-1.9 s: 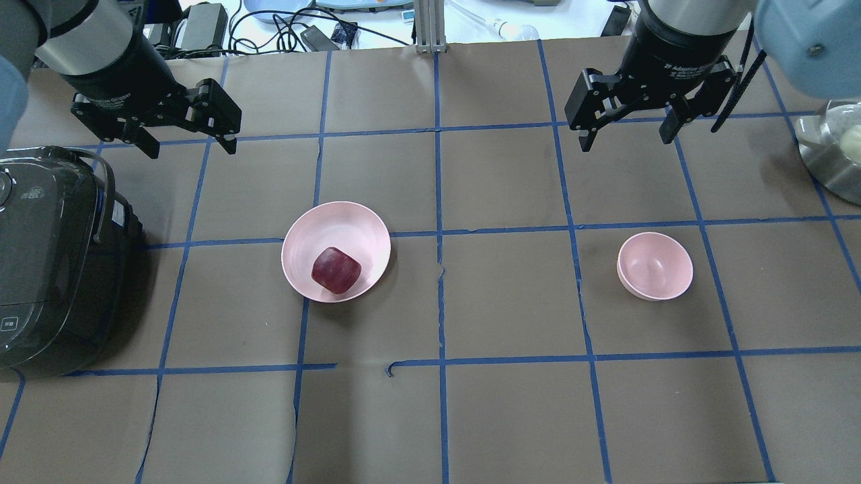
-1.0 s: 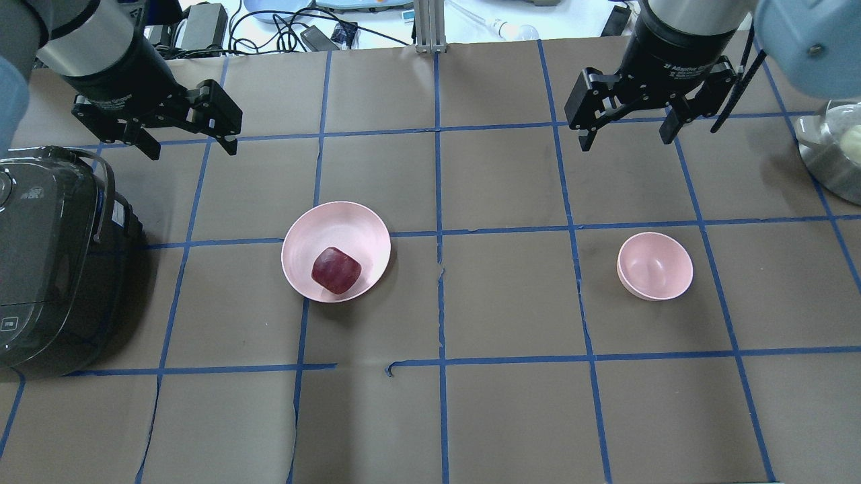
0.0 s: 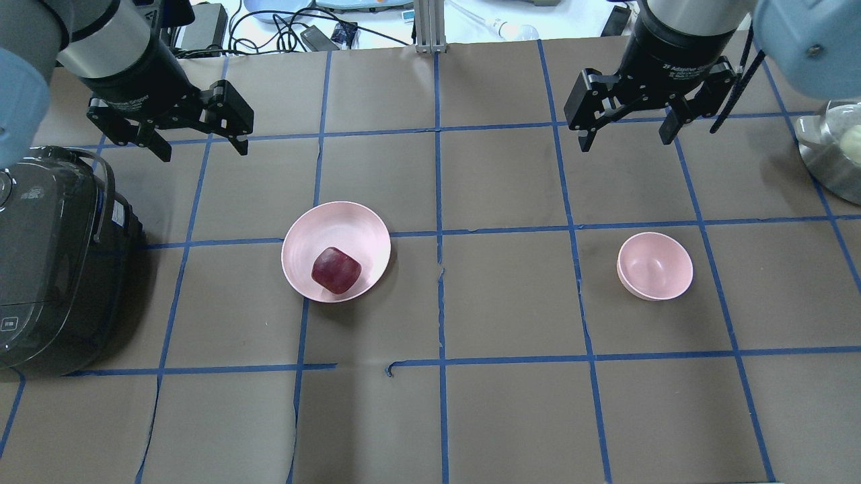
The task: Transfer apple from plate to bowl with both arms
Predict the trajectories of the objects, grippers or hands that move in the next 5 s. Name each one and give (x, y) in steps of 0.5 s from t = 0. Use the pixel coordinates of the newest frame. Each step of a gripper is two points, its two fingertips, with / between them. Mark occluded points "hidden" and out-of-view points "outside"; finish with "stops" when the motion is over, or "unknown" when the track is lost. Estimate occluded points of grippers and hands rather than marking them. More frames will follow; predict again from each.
small pink bowl: (655, 266) (655, 266) (655, 266) (655, 266) (655, 266) (655, 266) (655, 266) (655, 266) (647, 256) (620, 246) (545, 256)
robot's left gripper: (172, 157)/(242, 150) (173, 157)/(243, 151) (176, 160)/(246, 153) (207, 186)/(269, 166) (266, 239)/(312, 207) (285, 263)/(322, 227) (306, 270)/(338, 232) (314, 279)/(345, 241) (316, 282)/(347, 245) (319, 287)/(348, 248) (331, 291)/(359, 251)
robot's right gripper: (586, 146)/(659, 140) (586, 148)/(660, 142) (586, 143)/(660, 137) (610, 126)/(679, 123) (658, 181)/(716, 178) (650, 221)/(699, 214) (656, 236)/(702, 231) (657, 250)/(686, 248) (671, 252)/(673, 252) (655, 246)/(657, 246) (573, 251)/(575, 250)

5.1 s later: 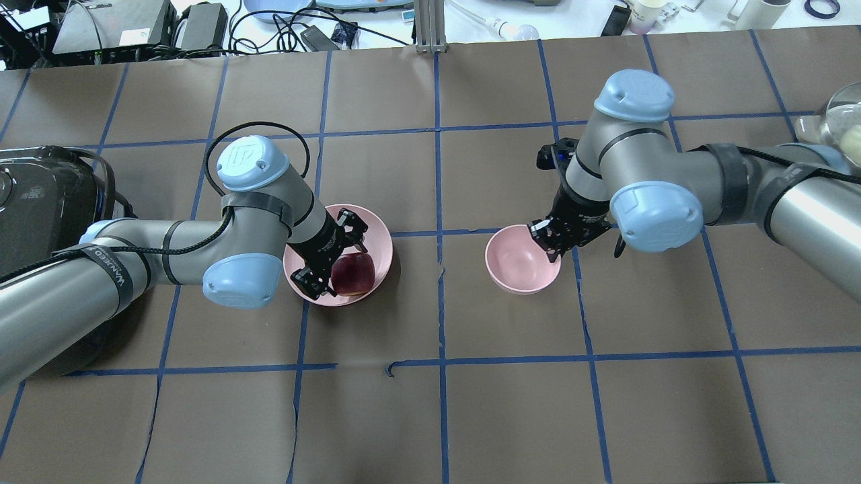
dark red apple: (351, 273) (350, 272) (347, 261) (345, 249) (363, 244) (412, 250) (455, 256) (467, 267) (479, 278) stops
small pink bowl: (523, 259) (495, 273) (489, 278) (485, 282) stops
robot's left gripper: (333, 292)/(361, 252) (334, 288)/(362, 251) (335, 283)/(361, 254) (326, 264)/(355, 237) (325, 227)/(363, 211) (386, 229)/(430, 219) (434, 257)/(476, 249) (456, 266)/(496, 259) (457, 275)/(496, 269) (451, 272)/(502, 265) (431, 254)/(483, 249)
robot's right gripper: (554, 255)/(556, 255) (520, 274)/(522, 274) (512, 281)/(515, 281) (501, 265)/(533, 262) (536, 196)/(591, 194) (582, 150)/(648, 150) (593, 144)/(663, 145) (593, 146)/(664, 146) (594, 147)/(665, 147) (592, 150)/(663, 150) (600, 152)/(672, 150)

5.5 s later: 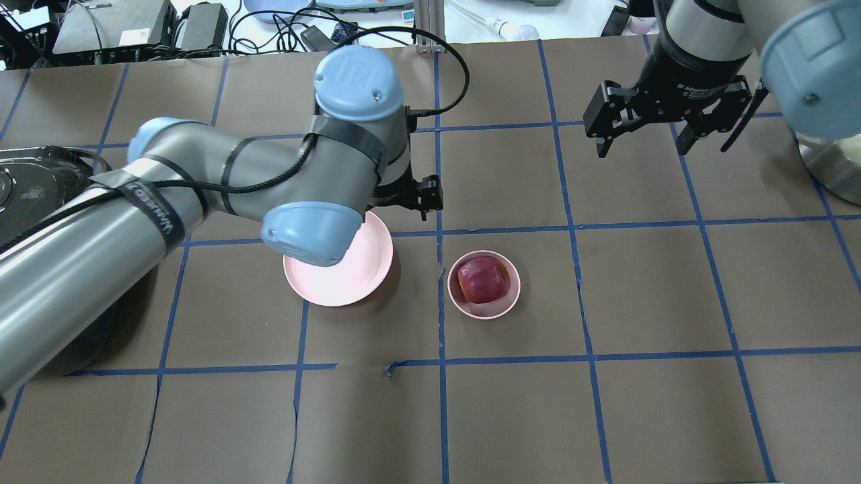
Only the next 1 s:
robot's left gripper: (365, 217)/(420, 215) (263, 176)/(326, 172) (187, 133)/(259, 125)

